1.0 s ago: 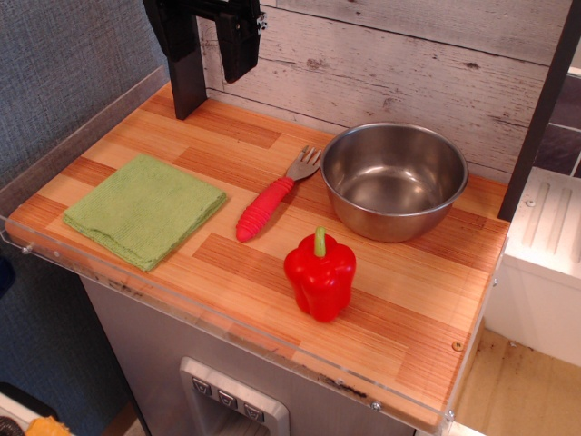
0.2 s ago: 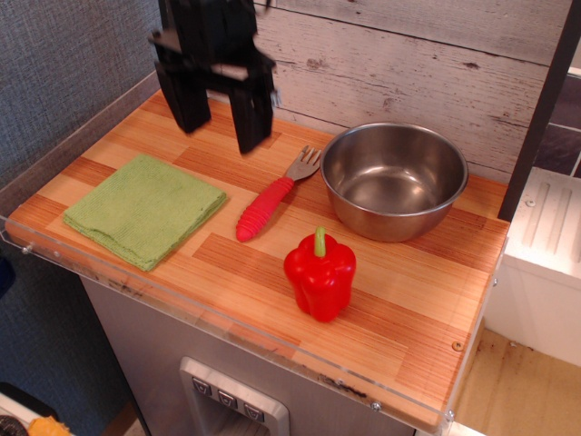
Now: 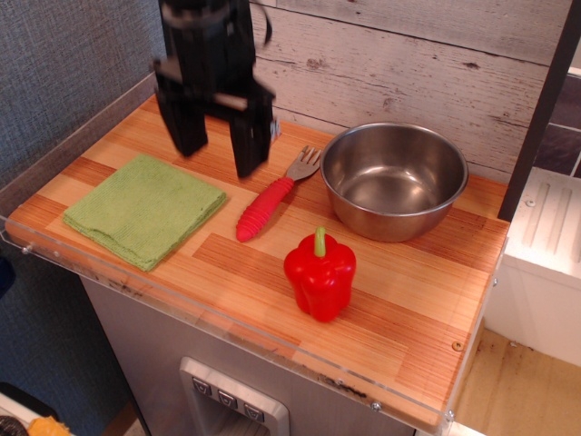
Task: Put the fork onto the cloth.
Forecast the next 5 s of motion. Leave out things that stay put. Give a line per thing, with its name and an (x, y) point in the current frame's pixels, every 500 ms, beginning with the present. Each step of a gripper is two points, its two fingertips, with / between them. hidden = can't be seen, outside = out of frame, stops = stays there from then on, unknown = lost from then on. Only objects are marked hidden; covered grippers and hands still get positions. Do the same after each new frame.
red-handled fork: (277, 193) (277, 193) (277, 193) (274, 193) (269, 193) (214, 166) (166, 167) (147, 179) (125, 193) (128, 197) (129, 197)
black robot gripper: (191, 152)/(248, 175) (196, 194)/(252, 218) (231, 216)/(286, 239) (238, 217)/(280, 234) (234, 213)/(262, 223) (178, 185)/(208, 197) (129, 187)/(160, 199) (107, 189)/(141, 199) (81, 186)/(121, 194) (101, 166)/(155, 178) (143, 138)/(198, 150)

